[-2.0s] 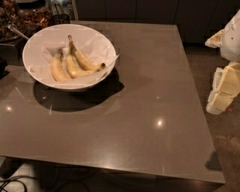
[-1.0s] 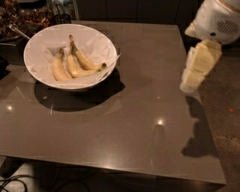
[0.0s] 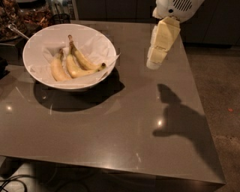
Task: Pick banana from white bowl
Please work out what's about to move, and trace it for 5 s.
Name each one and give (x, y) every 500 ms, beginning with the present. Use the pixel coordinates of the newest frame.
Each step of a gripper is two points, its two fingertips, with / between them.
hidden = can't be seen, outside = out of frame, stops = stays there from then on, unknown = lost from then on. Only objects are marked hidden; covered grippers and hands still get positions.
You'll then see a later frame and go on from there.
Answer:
robot gripper with yellow fingers: (152, 67)/(154, 15) (131, 68)/(129, 20) (118, 65)/(116, 23) (108, 62)/(107, 26) (101, 61)/(102, 30) (95, 60)/(98, 33) (91, 59)/(95, 36) (89, 62)/(96, 41) (87, 66)/(98, 47) (87, 62)/(97, 49) (85, 62)/(96, 51)

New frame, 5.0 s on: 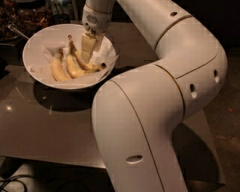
long-stemmed yellow banana: (85, 61) (85, 61) (85, 61) (85, 61) (85, 61) (85, 61) (84, 61) (88, 59) (90, 58) (91, 57) (89, 56)
robot gripper with yellow fingers: (85, 62)/(96, 51) (85, 66)/(96, 56) (86, 69)/(97, 60) (86, 70)/(95, 63) (86, 71)/(94, 65) (86, 71)/(93, 65) (86, 71)/(93, 65) (90, 66)/(95, 60) (92, 63)/(97, 57) (93, 62)/(98, 56) (92, 60)/(97, 54)

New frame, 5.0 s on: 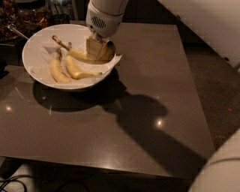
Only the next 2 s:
long-stemmed yellow banana: (89, 56) (88, 55) (90, 55) (94, 59) (97, 62)
robot gripper with yellow fingers: (92, 60)/(97, 54) (91, 60)/(97, 54) (93, 60)/(99, 54) (96, 65)/(102, 58) (99, 69)/(105, 62)

